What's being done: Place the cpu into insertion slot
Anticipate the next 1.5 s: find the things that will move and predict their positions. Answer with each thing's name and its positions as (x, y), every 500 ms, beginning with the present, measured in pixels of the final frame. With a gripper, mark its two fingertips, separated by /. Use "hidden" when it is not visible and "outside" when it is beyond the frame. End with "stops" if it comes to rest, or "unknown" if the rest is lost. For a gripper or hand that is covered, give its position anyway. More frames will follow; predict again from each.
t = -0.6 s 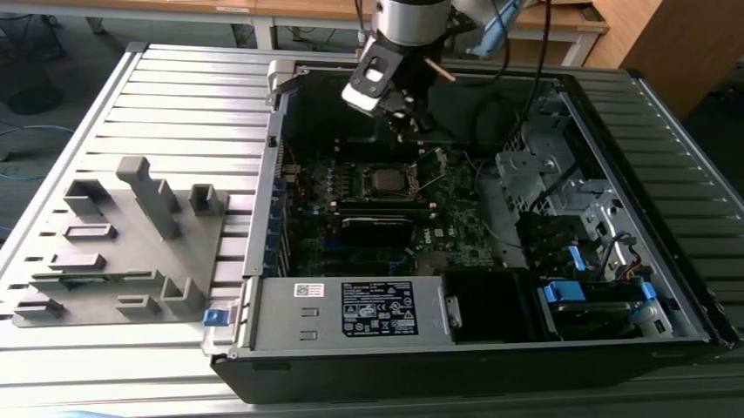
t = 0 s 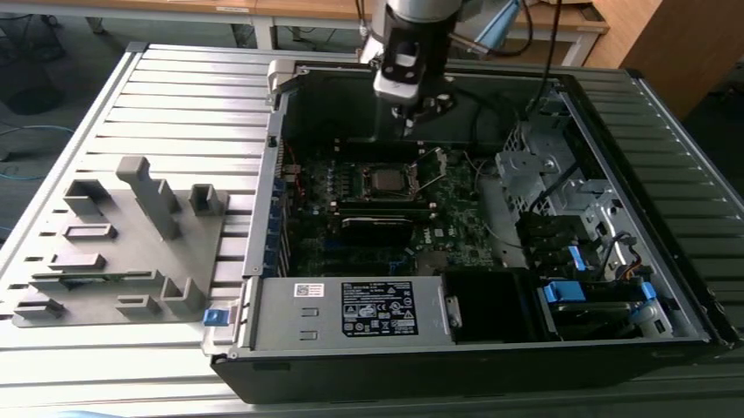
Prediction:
gripper: (407, 132)/(406, 132) (410, 118)/(410, 118) (413, 105)/(413, 105) (415, 99)/(414, 99)

